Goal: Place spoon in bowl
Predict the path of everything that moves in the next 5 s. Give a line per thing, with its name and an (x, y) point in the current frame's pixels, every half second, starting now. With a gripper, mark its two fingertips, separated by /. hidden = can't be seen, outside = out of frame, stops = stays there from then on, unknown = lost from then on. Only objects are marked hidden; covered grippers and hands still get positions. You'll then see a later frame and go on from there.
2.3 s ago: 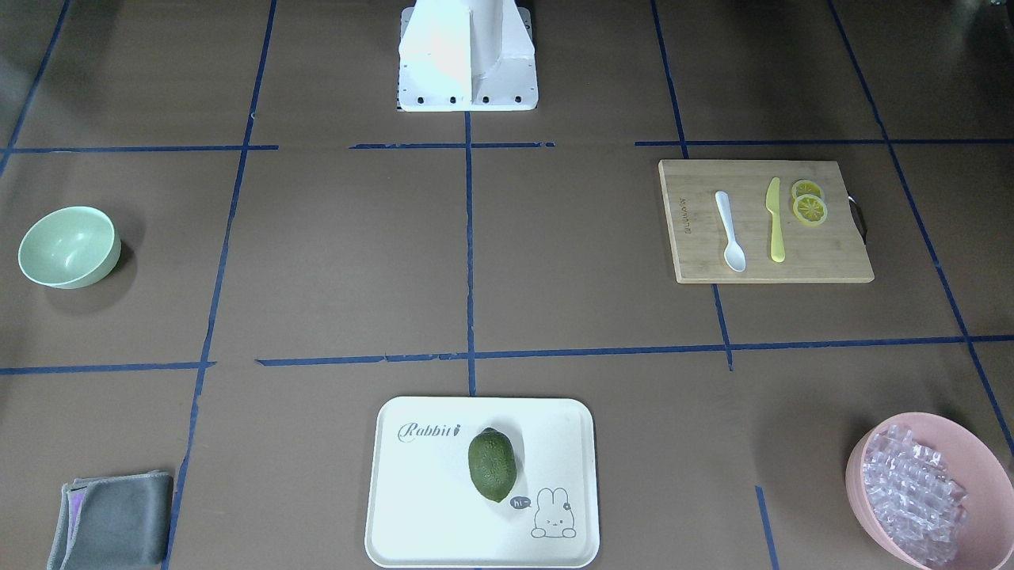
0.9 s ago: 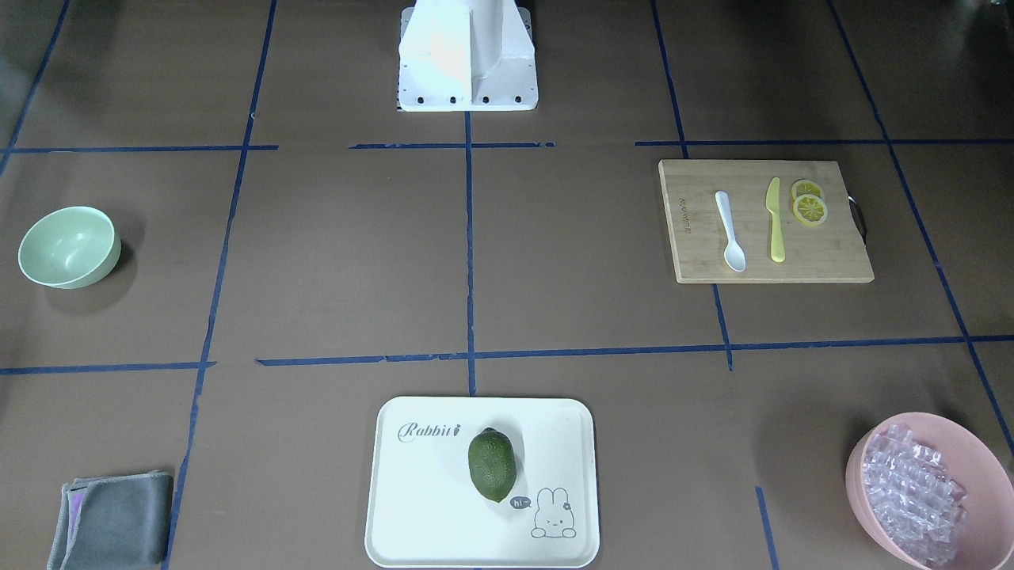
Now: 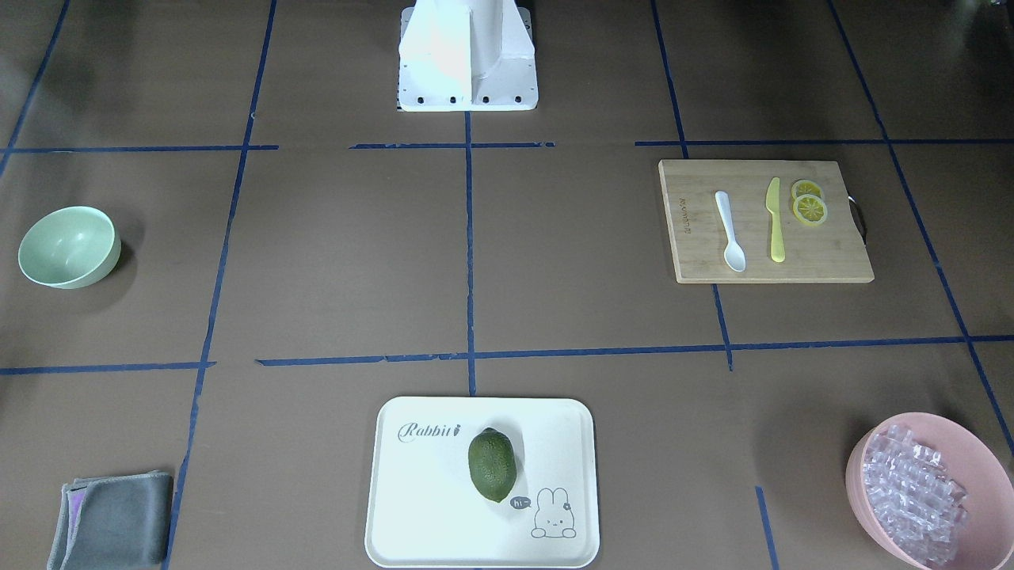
mint green bowl: (70, 247) (72, 247) (75, 247) (77, 247) (114, 231) (186, 216) (396, 215) (453, 233) (464, 235) stops
robot's right gripper: outside (33, 242)/outside (57, 250)/(8, 248) (57, 251)/(37, 250) (52, 230)/(50, 231) (158, 225)/(156, 225) (363, 225)/(361, 225) (419, 240)/(417, 241) (430, 239)/(427, 239) (441, 235)/(425, 237) (438, 241)/(383, 248)

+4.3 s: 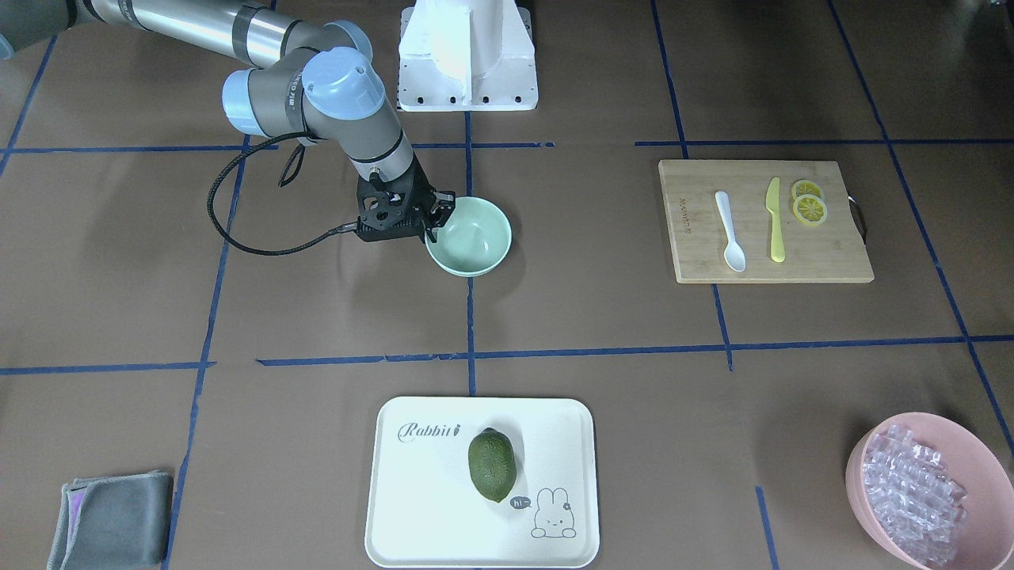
robot's left gripper: outside outside outside (924, 177)/(863, 167) (822, 202)/(765, 199) (779, 246)/(726, 245) (767, 251)/(715, 249) (753, 243)/(704, 240) (749, 244)/(708, 241) (746, 241)/(719, 239) (731, 232)/(723, 232)
robot's right gripper: (433, 238)/(428, 238) (449, 233)/(412, 239) (397, 259)/(337, 265) (273, 284)/(201, 292) (196, 299)/(121, 305) (119, 282)/(43, 289) (46, 262)/outside stops

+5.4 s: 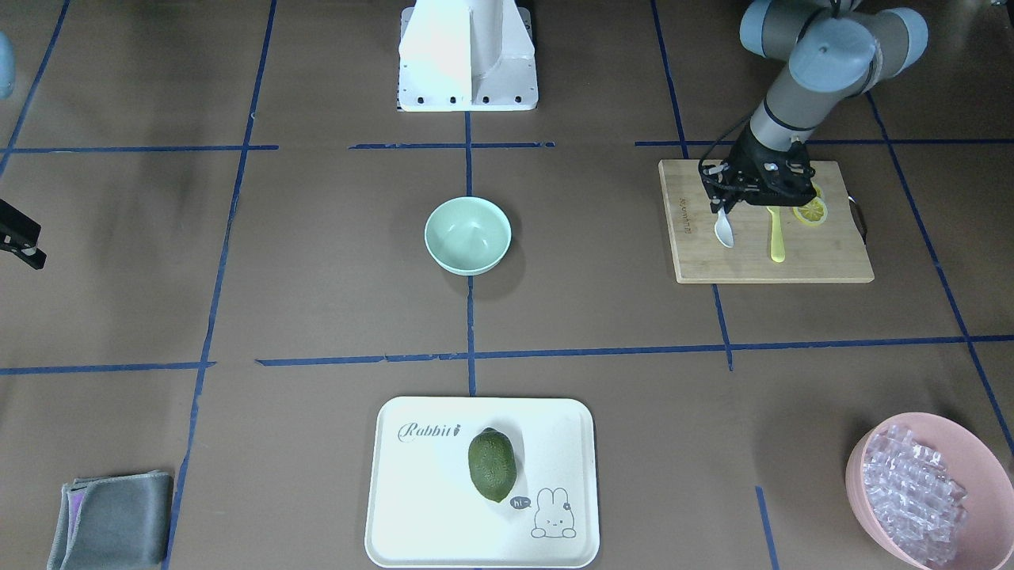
white plastic spoon: (722, 212) (633, 203) (544, 193) (469, 188) (466, 206) (466, 214) stops
robot's left gripper: (722, 215)/(714, 214) (628, 188)/(620, 188) (498, 177)/(489, 177) (470, 183)/(461, 183) (467, 200)/(459, 200) (482, 200)/(446, 199) (521, 203)/(463, 202) (644, 219)/(581, 213) (838, 248)/(772, 236) outside/(977, 243) outside
robot's right gripper: (40, 264)/outside outside outside outside outside outside outside outside outside stops

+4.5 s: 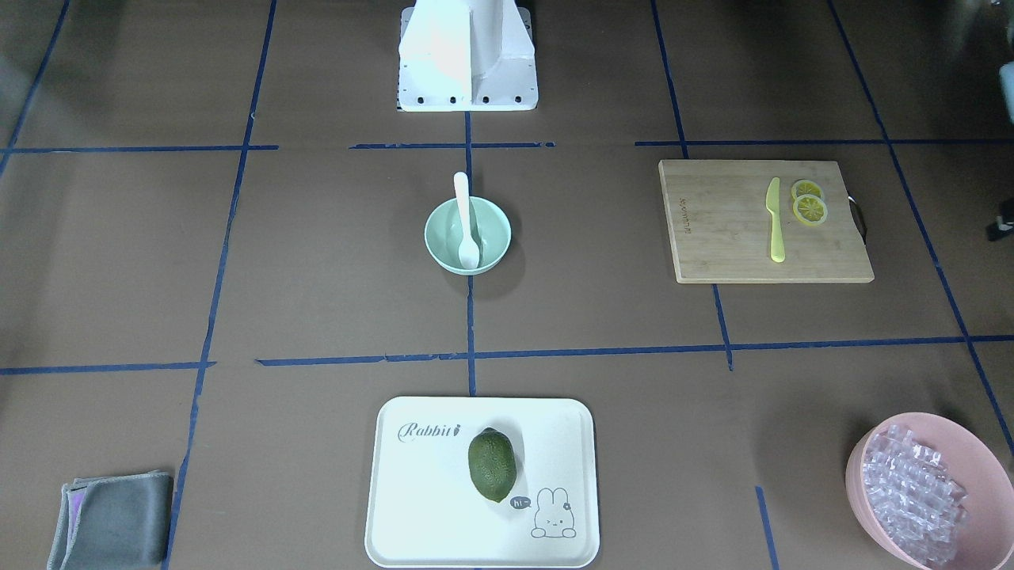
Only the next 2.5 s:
robot's left gripper: outside/(989, 244) outside outside outside stops

